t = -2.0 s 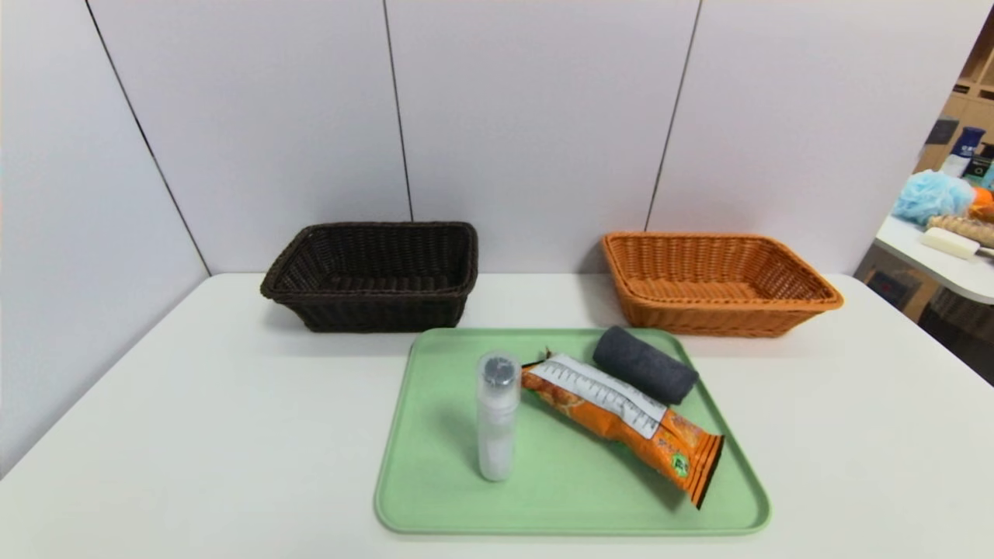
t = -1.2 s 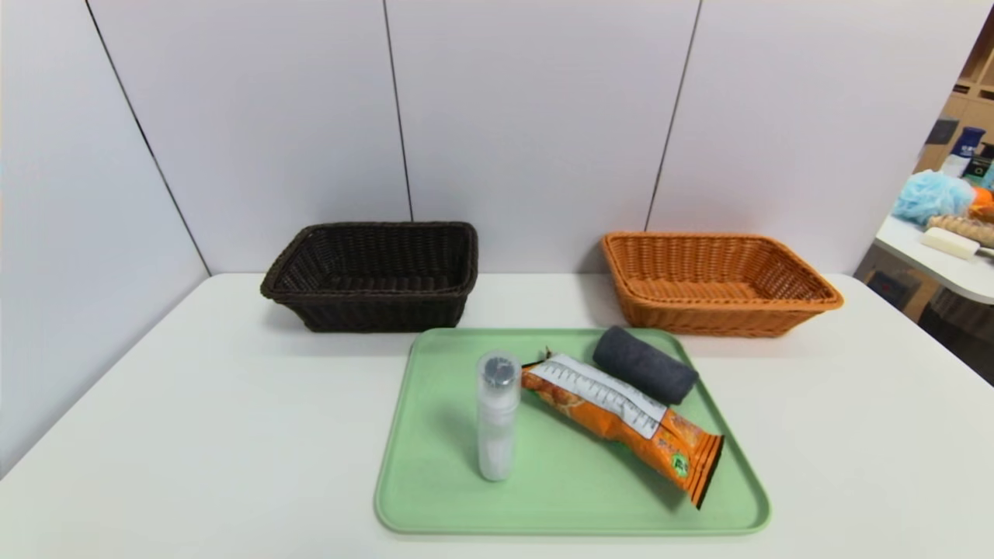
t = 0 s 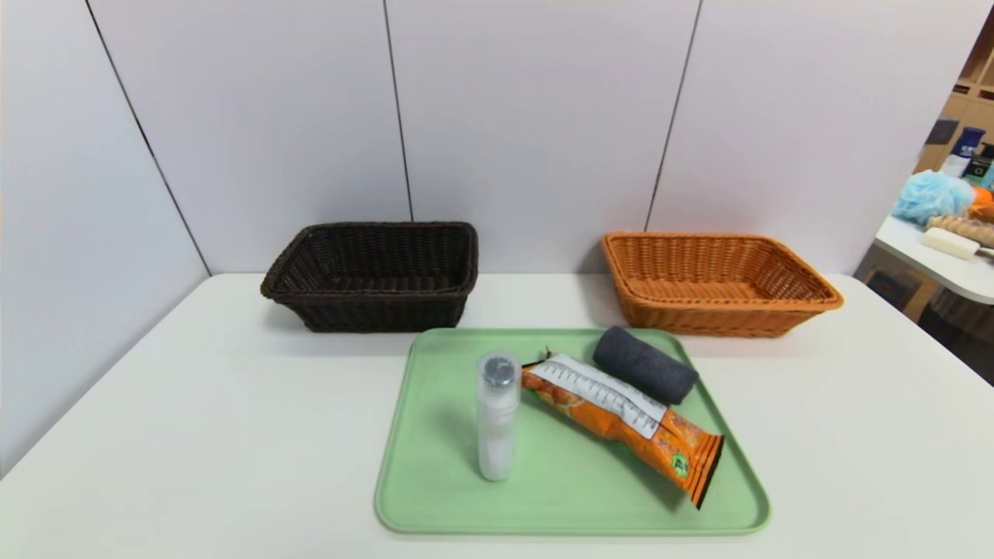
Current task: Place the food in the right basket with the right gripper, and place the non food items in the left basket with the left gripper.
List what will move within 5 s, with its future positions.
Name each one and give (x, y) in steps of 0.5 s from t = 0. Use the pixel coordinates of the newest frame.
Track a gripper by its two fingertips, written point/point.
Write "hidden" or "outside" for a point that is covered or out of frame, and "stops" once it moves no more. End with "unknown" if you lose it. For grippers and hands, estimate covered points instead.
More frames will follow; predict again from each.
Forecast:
robot's left gripper: outside outside/(23, 557) (7, 428)/(113, 461) (123, 385)/(200, 421) (224, 381)/(280, 427) (314, 362)/(366, 414) (387, 359)/(432, 425) (425, 384)/(462, 458) (483, 388)/(522, 464) (501, 391)/(542, 462) (516, 404)/(533, 432)
robot's right gripper: outside outside outside (948, 517)/outside (887, 489)/(964, 446) (845, 483)/(917, 436) (841, 486)/(914, 441) (848, 479)/(925, 436) (854, 477)/(934, 434) stops

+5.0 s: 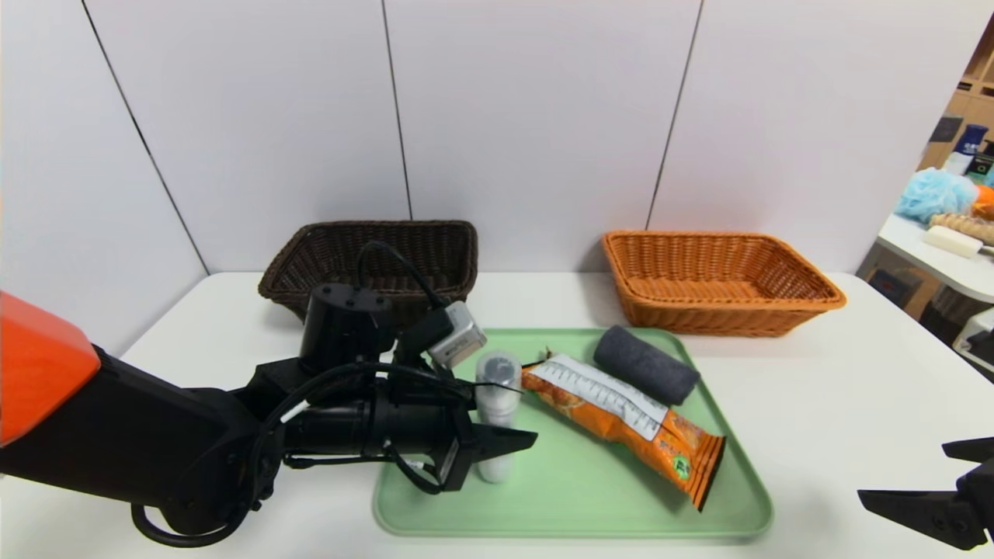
translucent white bottle: (497, 418) (513, 371) (446, 259) (414, 219) (392, 199) (398, 228) (398, 240) (406, 242) (424, 250) stops
robot's left gripper: (516, 404)/(533, 432) (517, 367)/(532, 383) (453, 262)/(468, 271) (387, 184)/(402, 188) (392, 197)/(406, 202) (398, 229)/(411, 235) (398, 239)/(411, 245) (395, 235)/(416, 245) (381, 212)/(419, 226) (343, 187)/(394, 201) (274, 284)/(335, 293)
robot's right gripper: (858, 481)/(938, 437) (861, 486)/(941, 441) (863, 492)/(943, 446) (863, 486)/(942, 441) (865, 487)/(946, 443) (867, 492)/(949, 448) (869, 498)/(951, 454) (875, 501)/(957, 457) (877, 503)/(959, 457) (885, 498)/(969, 453) (852, 443)/(933, 402)

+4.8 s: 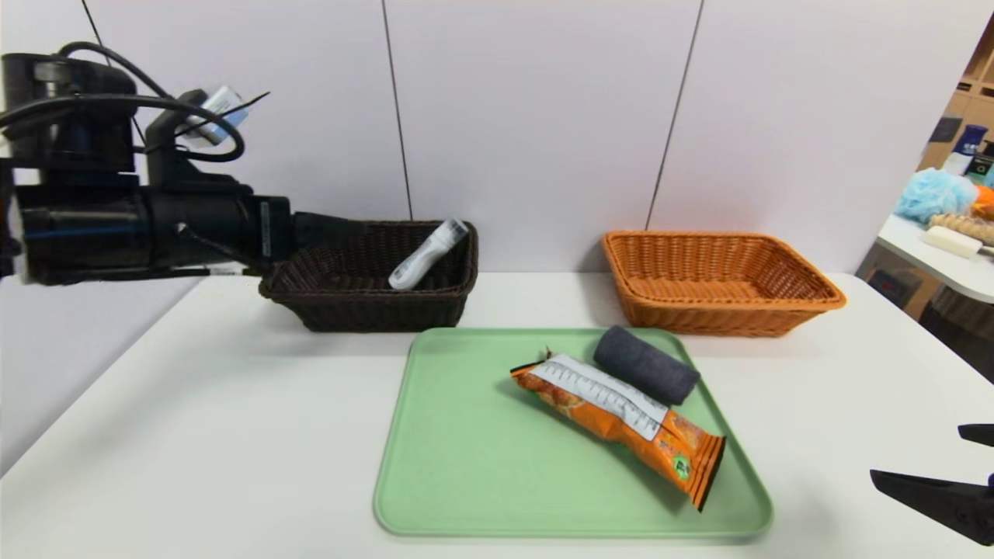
orange snack bag: (623, 418) (623, 418) (623, 418) (623, 418) (623, 418) (623, 420) (617, 426) (606, 426) (617, 390) (681, 315) (763, 255)
robot's left gripper: (302, 223)/(360, 227) (252, 367)/(312, 397) (256, 417)/(299, 491) (256, 417)/(293, 499) (261, 421)/(300, 499) (260, 421)/(299, 499) (256, 422)/(295, 501) (255, 422)/(294, 500) (253, 422)/(292, 501) (248, 426)/(286, 507) (247, 426)/(285, 508)
robot's right gripper: (872, 461)/(955, 419) (797, 420)/(869, 376) (686, 385)/(748, 336) (617, 390)/(675, 347) (575, 406)/(630, 362) (567, 425)/(620, 380) (566, 427)/(611, 389) (580, 410)/(593, 399) (574, 384)/(587, 372) (656, 297)/(670, 290) (735, 241)/(751, 240)

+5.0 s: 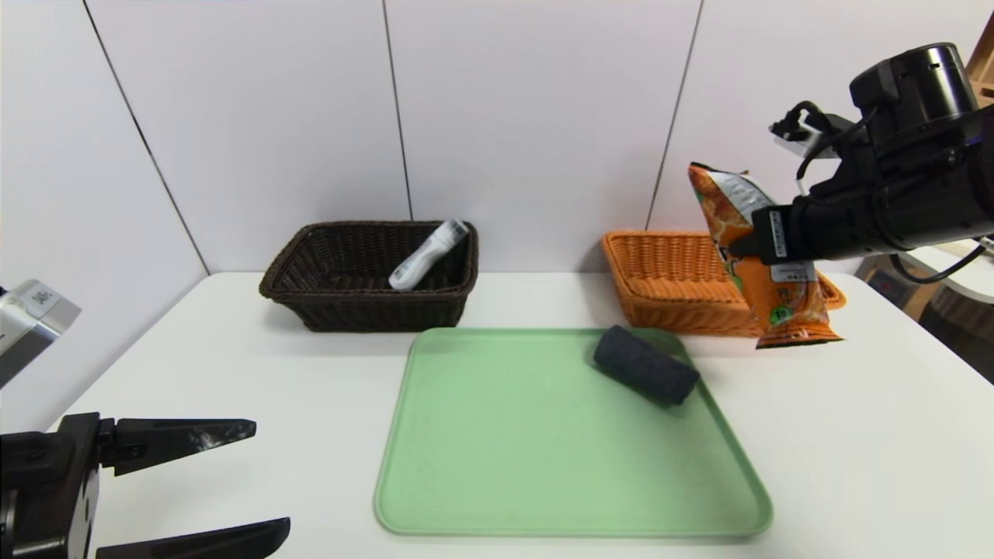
orange snack bag: (763, 255) (772, 239) (769, 240) (762, 233) (754, 236) (736, 249) (716, 261) (705, 266) (694, 271) stops
robot's left gripper: (247, 426)/(285, 508) (247, 426)/(285, 507) (242, 422)/(282, 499) (241, 429)/(282, 504) (239, 433)/(280, 505) (233, 436)/(275, 506) (230, 441)/(273, 509) (228, 444)/(271, 514) (218, 442)/(260, 515) (213, 443)/(254, 516) (202, 443)/(240, 519)
robot's right gripper: (735, 241)/(751, 240) (751, 227)/(769, 228) (746, 225)/(762, 223) (737, 217)/(749, 206) (736, 227)/(742, 214) (725, 246)/(728, 233) (699, 260)/(701, 246) (689, 274)/(696, 234) (706, 235)/(727, 180) (713, 205)/(764, 152) (711, 199)/(788, 175)

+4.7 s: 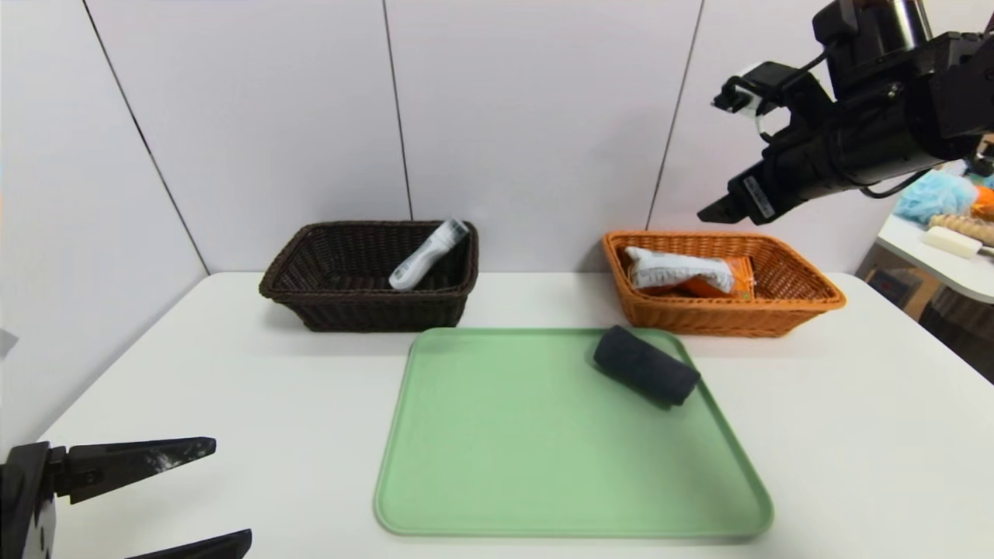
rolled dark gray towel: (645, 365) (645, 365) (645, 365) (645, 365) (645, 365) (645, 365) (645, 365) (644, 365) (629, 362) (595, 315) (532, 241)
robot's left gripper: (208, 443)/(247, 518) (199, 433)/(235, 512) (263, 384)/(300, 460) (406, 337)/(461, 399) (416, 351)/(479, 404) (371, 379)/(434, 433) (329, 401)/(389, 463) (302, 399)/(360, 464) (288, 397)/(345, 464) (250, 389)/(308, 448) (209, 398)/(266, 454)
robot's right gripper: (708, 206)/(771, 164) (727, 203)/(812, 196) (775, 295)/(869, 299) (826, 349)/(926, 353) (732, 346)/(816, 336) (642, 363)/(712, 341) (610, 370)/(673, 347) (606, 382)/(663, 358) (627, 364)/(643, 357) (604, 322)/(611, 319) (544, 243)/(551, 240)

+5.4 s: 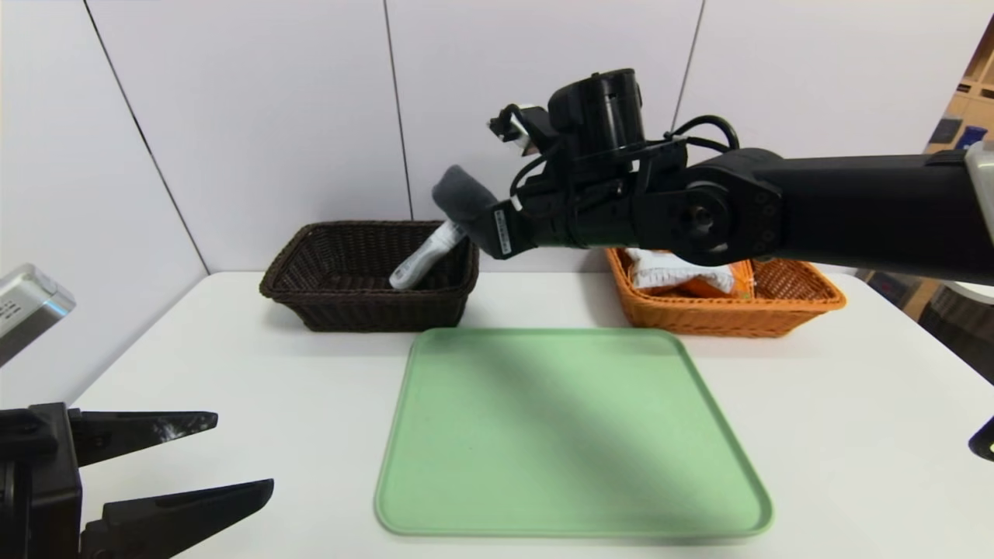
rolled dark gray towel: (474, 211) (441, 223) (428, 223) (416, 220) (418, 235) (419, 256) (410, 295) stops
robot's left gripper: (208, 417)/(267, 473) (202, 440)/(260, 498) (201, 445)/(259, 502) (192, 445)/(248, 505) (182, 457)/(236, 523) (175, 461)/(228, 529) (173, 459)/(226, 527) (169, 454)/(221, 522) (157, 451)/(206, 525) (124, 431)/(169, 504) (57, 417)/(127, 468)
robot's right gripper: (487, 211)/(494, 208) (441, 210)/(447, 208) (432, 223)/(438, 220) (421, 213)/(427, 210) (421, 228)/(427, 225) (412, 243)/(441, 230) (406, 231)/(452, 213) (459, 171)/(513, 156) (537, 148)/(600, 129) (699, 178)/(780, 156) (941, 318)/outside

